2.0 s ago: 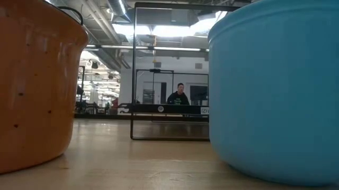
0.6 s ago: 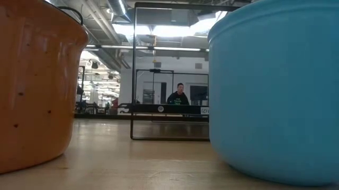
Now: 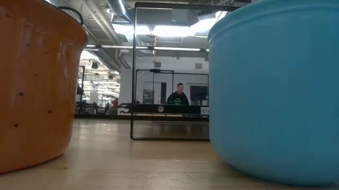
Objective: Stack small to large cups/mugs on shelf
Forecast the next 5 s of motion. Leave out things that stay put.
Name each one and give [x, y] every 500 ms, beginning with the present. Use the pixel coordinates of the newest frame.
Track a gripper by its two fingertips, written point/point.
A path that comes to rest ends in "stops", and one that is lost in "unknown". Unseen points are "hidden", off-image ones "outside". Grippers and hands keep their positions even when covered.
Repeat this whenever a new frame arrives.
dark navy enamel mug: hidden hidden hidden hidden hidden hidden [209, 74] [199, 82] [191, 86] stops
right gripper: outside outside outside outside outside outside [210, 66]/[216, 66] [203, 74]/[208, 74] [198, 77]/[206, 77] outside outside

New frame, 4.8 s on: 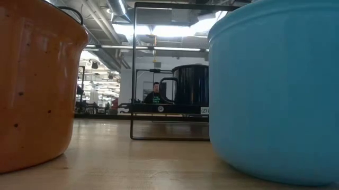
black metal frame shelf: [209, 76] [209, 76] [208, 76] [205, 76] [201, 76] stops

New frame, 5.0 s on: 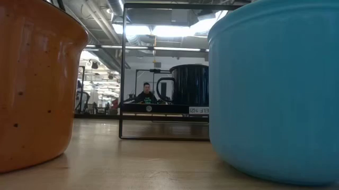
orange speckled mug: [26, 84] [26, 84] [25, 84] [56, 70] [88, 56] [119, 46] [133, 58] [160, 59] [174, 75] [176, 86] [177, 87]
left gripper: outside outside [34, 55]/[45, 53] [60, 48]/[69, 47] [86, 41]/[93, 41] [113, 38]/[119, 38] [127, 50]/[132, 50] [152, 53]/[157, 52] [166, 68]/[171, 68] [169, 78]/[174, 77] [170, 79]/[175, 78]

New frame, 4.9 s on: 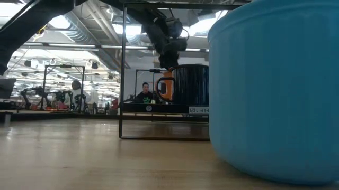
light blue cup: [289, 91] [289, 91] [289, 91] [289, 91] [289, 91] [284, 90] [280, 88] [266, 68] [267, 56] [300, 72] [334, 87]
left gripper: [170, 78]/[175, 78] [170, 82]/[175, 82] [168, 81]/[175, 81] [166, 75]/[177, 75] [167, 43]/[183, 44] outside outside outside outside outside outside

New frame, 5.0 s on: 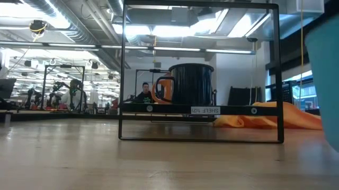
light blue cup: [334, 87] [332, 89] [330, 92] [329, 92] [329, 92] [329, 92] [329, 92] [319, 91] [301, 85] [301, 88] [302, 90]
left gripper: outside outside outside outside outside outside [111, 84]/[252, 46] [119, 84]/[256, 47] [127, 87]/[257, 59] [133, 80]/[266, 47] [140, 74]/[275, 34]

